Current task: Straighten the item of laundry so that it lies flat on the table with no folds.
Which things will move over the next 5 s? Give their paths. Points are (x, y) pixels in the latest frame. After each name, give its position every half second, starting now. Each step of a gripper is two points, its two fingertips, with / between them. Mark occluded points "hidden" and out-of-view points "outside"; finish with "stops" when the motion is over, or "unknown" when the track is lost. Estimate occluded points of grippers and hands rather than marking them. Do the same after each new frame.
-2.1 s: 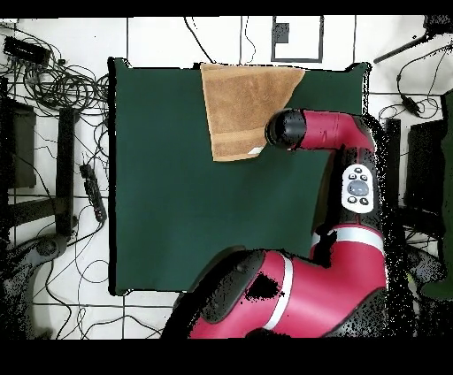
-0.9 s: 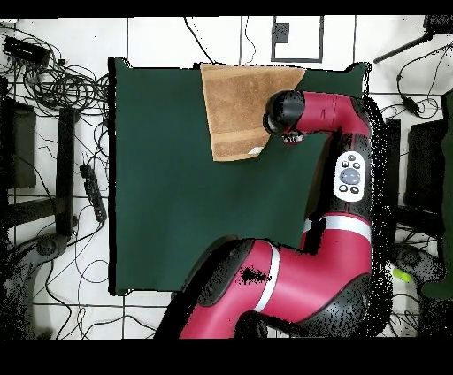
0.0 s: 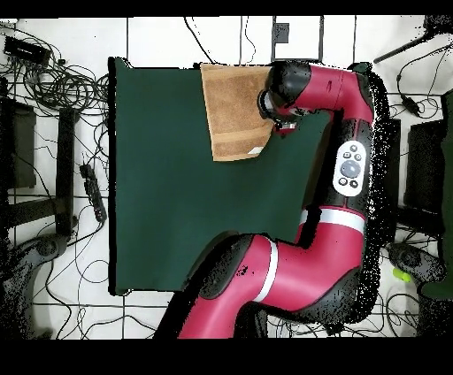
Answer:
gripper: (285, 122)/(285, 135) (287, 111)/(287, 125) (289, 99)/(290, 112) (287, 96)/(289, 110) (288, 95)/(290, 108) (288, 93)/(290, 105) (289, 96)/(289, 96) (290, 100)/(290, 100) (285, 116)/(285, 116) (270, 129)/(270, 129) (264, 135)/(264, 135)

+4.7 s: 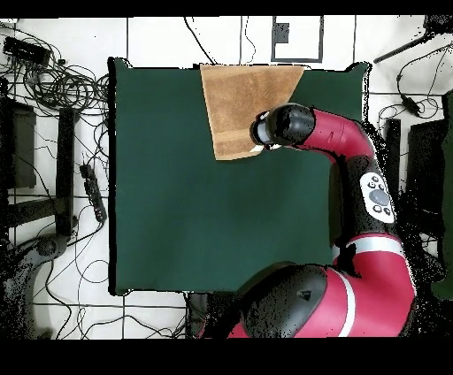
tan towel: (246, 105) (246, 105) (246, 102) (246, 96) (246, 93) stops
gripper: (265, 134)/(265, 134) (264, 134)/(264, 134) (264, 122)/(264, 122) (268, 99)/(269, 104) (268, 84)/(271, 97) (269, 83)/(271, 96) (271, 84)/(272, 94) (272, 89)/(272, 89) (272, 89)/(272, 89) stops

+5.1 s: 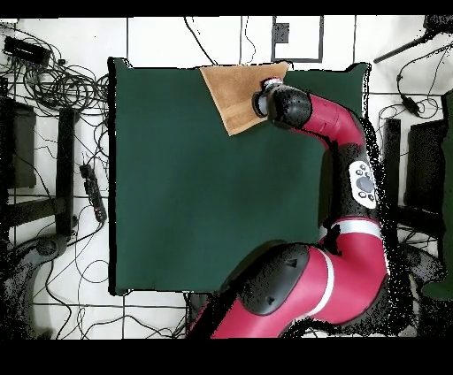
gripper: (268, 92)/(268, 92) (263, 98)/(263, 98) (257, 106)/(257, 106) (253, 114)/(253, 114) (244, 121)/(244, 121) (224, 138)/(224, 138) (224, 139)/(224, 139) (248, 142)/(248, 142) (255, 142)/(255, 142) stops

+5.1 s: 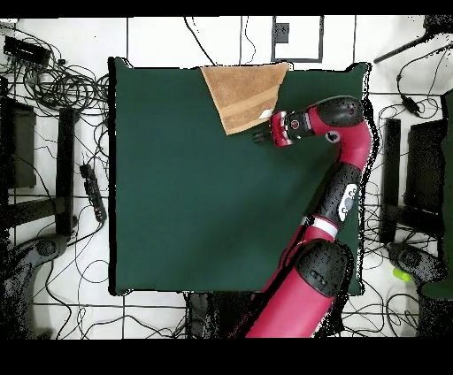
gripper: (255, 139)/(255, 139) (254, 137)/(254, 137) (253, 134)/(253, 134) (253, 134)/(253, 134) (253, 133)/(253, 133) (252, 129)/(253, 131) (252, 128)/(252, 130) (252, 129)/(252, 129) (252, 128)/(252, 128) (249, 115)/(252, 128) (249, 115)/(252, 128)

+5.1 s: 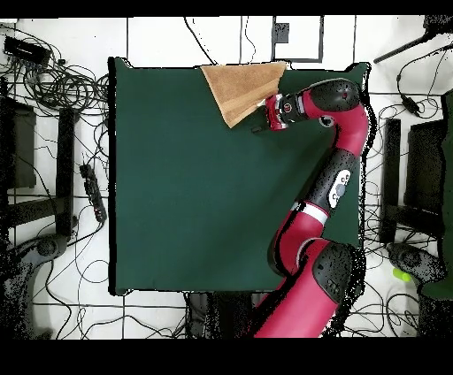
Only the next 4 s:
tan towel: (243, 87) (243, 86) (241, 83) (240, 71) hidden hidden hidden hidden hidden
gripper: (249, 115)/(252, 128) (249, 114)/(252, 127) (249, 112)/(252, 125) (250, 100)/(254, 112) (251, 83)/(256, 97) (256, 79)/(261, 93) (274, 86)/(277, 100) (273, 88)/(277, 101) (269, 91)/(277, 99)

